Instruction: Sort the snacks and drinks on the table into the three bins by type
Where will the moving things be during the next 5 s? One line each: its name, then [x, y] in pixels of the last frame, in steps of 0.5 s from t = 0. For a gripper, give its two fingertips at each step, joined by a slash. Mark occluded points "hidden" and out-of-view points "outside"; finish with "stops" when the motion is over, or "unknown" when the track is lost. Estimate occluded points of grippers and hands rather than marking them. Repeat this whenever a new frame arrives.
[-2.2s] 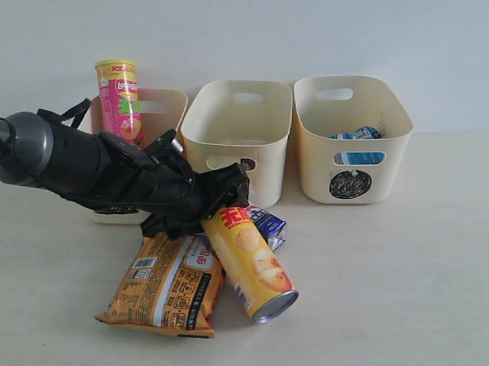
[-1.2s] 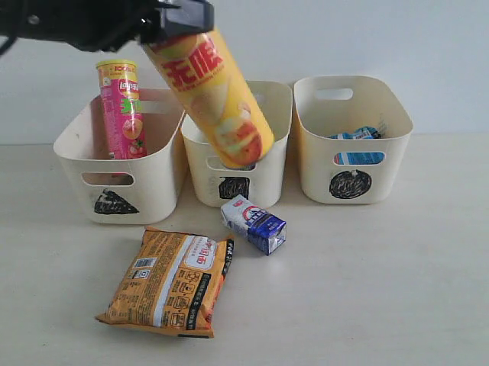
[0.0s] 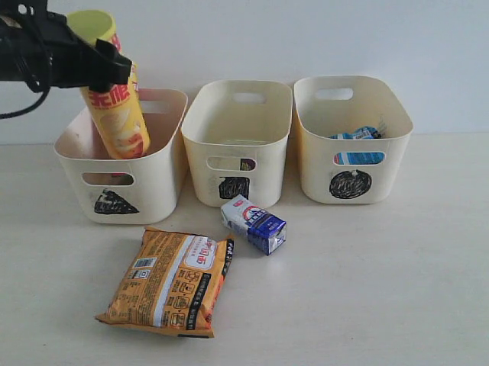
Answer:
yellow chip can: [112, 91] [122, 137] [125, 151] stops
robot's left gripper: [78, 51]/[124, 65] [89, 87]/[143, 100] [70, 40]/[133, 50] outside outside stops

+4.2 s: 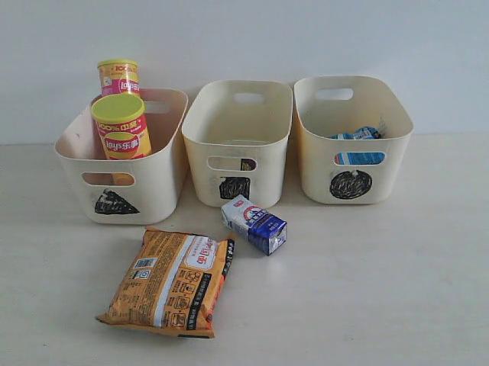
orange snack bag: [170, 282] [170, 282] [170, 282] [170, 282] [170, 282] [170, 282] [164, 280] [163, 273] [179, 244] [252, 185] [390, 87]
robot's right gripper: outside outside [402, 96]/[402, 96] [351, 242]/[351, 242] [222, 240]/[270, 263] [195, 260]/[245, 300] [155, 266]/[205, 305] [180, 287]/[193, 296] [186, 257]/[201, 262] [266, 193]/[283, 189] [417, 63]/[438, 52]

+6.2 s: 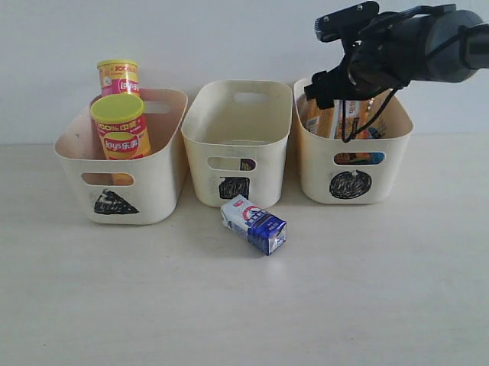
blue and white milk carton: [254, 224] [254, 224] [254, 224] [254, 224] [254, 224] [254, 224] [248, 232] [251, 210] [248, 107] [247, 81] [247, 98]
robot's right gripper: [329, 92]/[376, 79] [375, 60]/[377, 60] [329, 134]/[329, 134] [285, 153]/[285, 153] [253, 196]/[300, 167] [226, 234]/[268, 207] [241, 241]/[260, 228] [246, 222]/[266, 209] [241, 103]/[265, 90] [238, 83]/[261, 69] [243, 108]/[263, 99]

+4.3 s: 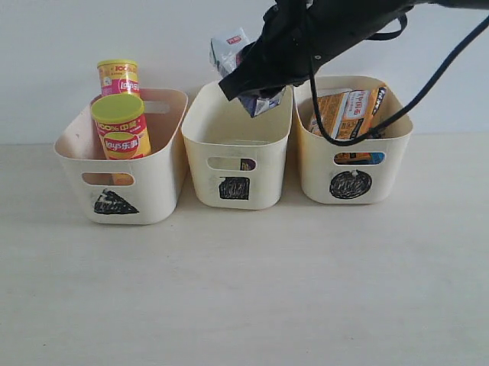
blue and white milk carton: [247, 72] [247, 90] [241, 127] [230, 166] stops
robot's right gripper: [242, 86]/[266, 72] [249, 98]/[270, 88] [237, 121]/[268, 107] [250, 96]/[261, 91] [326, 116]/[326, 116] [433, 62]/[433, 62] outside outside outside outside outside

